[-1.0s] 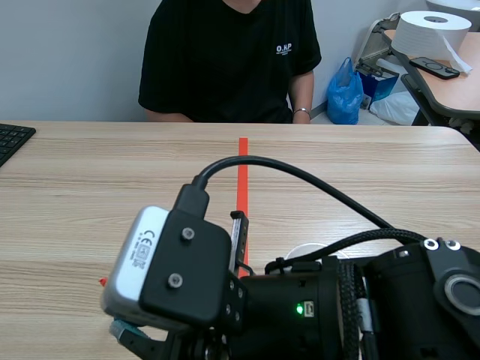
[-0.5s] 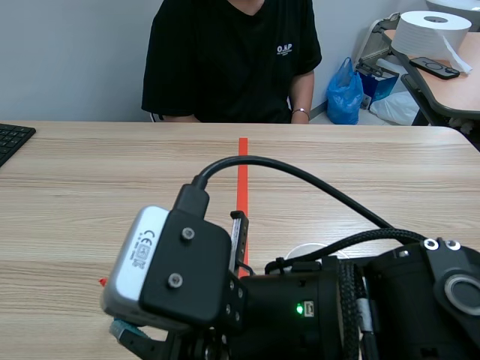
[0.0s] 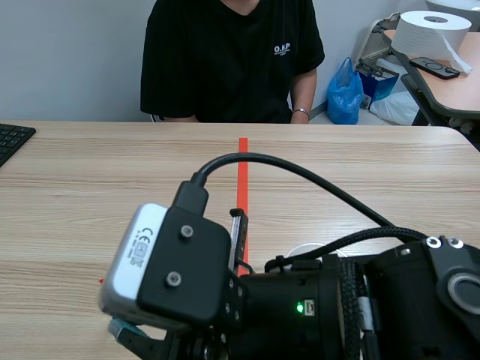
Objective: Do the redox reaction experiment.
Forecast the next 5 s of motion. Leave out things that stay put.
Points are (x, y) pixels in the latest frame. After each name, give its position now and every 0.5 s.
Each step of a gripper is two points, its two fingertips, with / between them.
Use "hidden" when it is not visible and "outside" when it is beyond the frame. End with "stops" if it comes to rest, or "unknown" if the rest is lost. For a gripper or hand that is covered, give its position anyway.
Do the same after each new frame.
metal plate with red tag: (149, 307) (149, 307) (149, 307) (149, 307) (149, 307) (149, 307) (149, 307) (149, 307) (149, 307) (149, 307) (154, 287)
robot's right gripper: (115, 321)/(115, 321) (50, 267)/(50, 267) outside (7, 179)/(7, 179) outside/(60, 111) outside/(100, 115) (55, 299)/(141, 169) (99, 347)/(156, 228) (95, 338)/(150, 223) (112, 304)/(147, 235) (131, 267)/(132, 263)

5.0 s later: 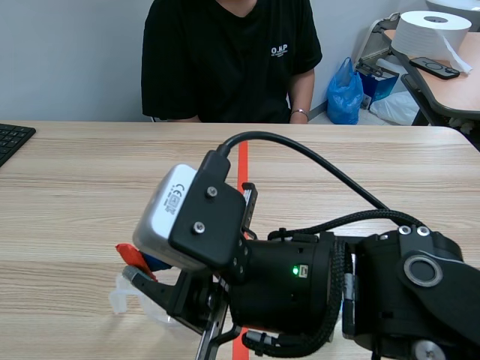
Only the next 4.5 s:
metal plate with red tag: (154, 287) (142, 238) (130, 189) (138, 149) (225, 146) (312, 142) (333, 143) stops
robot's right gripper: (131, 267)/(132, 263) (107, 245)/(108, 242) (60, 143)/(64, 140) (97, 86)/(100, 83) (213, 48)/(215, 46) (300, 79)/(302, 77) (321, 85)/(323, 83) stops

